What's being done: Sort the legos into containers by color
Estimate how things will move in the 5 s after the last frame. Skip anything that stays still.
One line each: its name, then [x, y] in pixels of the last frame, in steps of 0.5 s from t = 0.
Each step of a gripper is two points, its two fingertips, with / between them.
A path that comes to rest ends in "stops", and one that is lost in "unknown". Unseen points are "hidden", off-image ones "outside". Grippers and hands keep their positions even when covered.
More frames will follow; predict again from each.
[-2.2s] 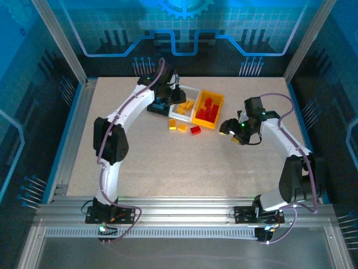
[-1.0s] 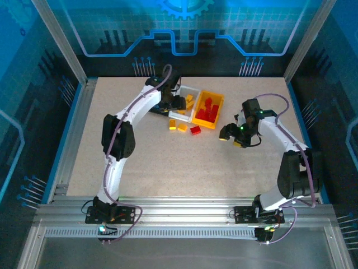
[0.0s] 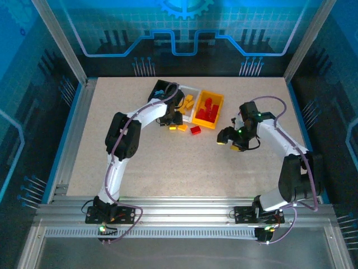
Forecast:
yellow lego brick: [172, 124] [171, 126] [168, 129] [173, 114] [183, 93] hidden hidden hidden hidden hidden hidden
robot's left gripper: [167, 124]/[178, 124] [168, 124]/[175, 124] [164, 130]/[169, 130] [170, 111]/[176, 110] [180, 97]/[186, 96] [176, 99]/[185, 97] [176, 109]/[189, 109] [171, 126]/[189, 128] [172, 127]/[190, 130] stops
robot's right gripper: [219, 143]/[230, 148] [219, 144]/[230, 149] [216, 144]/[227, 149] [216, 151]/[227, 156] [217, 150]/[229, 155] [217, 152]/[228, 158] [217, 152]/[228, 157] [216, 150]/[228, 155] stops

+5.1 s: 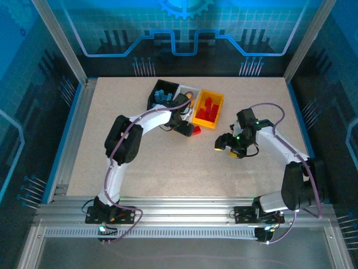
yellow lego brick: hidden hidden [178, 128] hidden [187, 104] [187, 108] stops
robot's left gripper: [174, 127]/[188, 133] [176, 126]/[188, 132] [176, 127]/[182, 129] [175, 130]/[182, 131] [182, 97]/[190, 98] [178, 101]/[191, 102] [171, 98]/[188, 99] [150, 131]/[168, 130] [143, 137]/[162, 136] [137, 144]/[155, 141] [134, 142]/[153, 139]
robot's right gripper: [216, 149]/[228, 154] [217, 151]/[229, 157] [217, 149]/[229, 155] [217, 151]/[229, 156] [218, 147]/[232, 149] [220, 141]/[239, 138] [210, 141]/[228, 138] [200, 138]/[217, 136] [193, 138]/[209, 135] [190, 137]/[206, 134] [187, 133]/[202, 131]

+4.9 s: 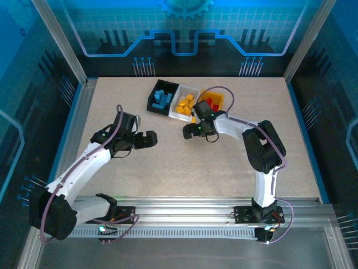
robot's left gripper: [135, 142]/[154, 139] [133, 142]/[152, 139] [133, 142]/[151, 139] [135, 144]/[153, 139] [143, 149]/[161, 144] [152, 148]/[170, 143] [155, 150]/[173, 146] [156, 150]/[173, 146] [157, 149]/[174, 145] [159, 146]/[176, 142] [155, 143]/[172, 140]
robot's right gripper: [187, 135]/[203, 132] [188, 134]/[202, 131] [190, 133]/[199, 130] [189, 133]/[197, 131] [186, 130]/[194, 129] [190, 115]/[197, 115] [190, 101]/[197, 101] [199, 102]/[207, 103] [202, 108]/[214, 109] [234, 111]/[248, 112] [235, 128]/[249, 128]

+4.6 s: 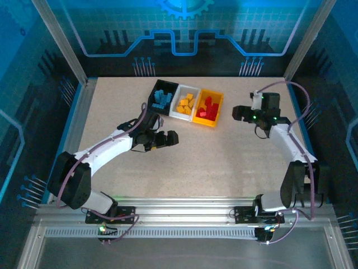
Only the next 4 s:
robot's left gripper: [159, 146]/[176, 142] [155, 143]/[172, 140] [145, 140]/[164, 139] [125, 132]/[144, 131] [111, 132]/[130, 130] [116, 127]/[135, 127] stops
robot's right gripper: [234, 111]/[249, 112] [235, 128]/[249, 128] [228, 128]/[243, 125] [229, 127]/[247, 124] stops

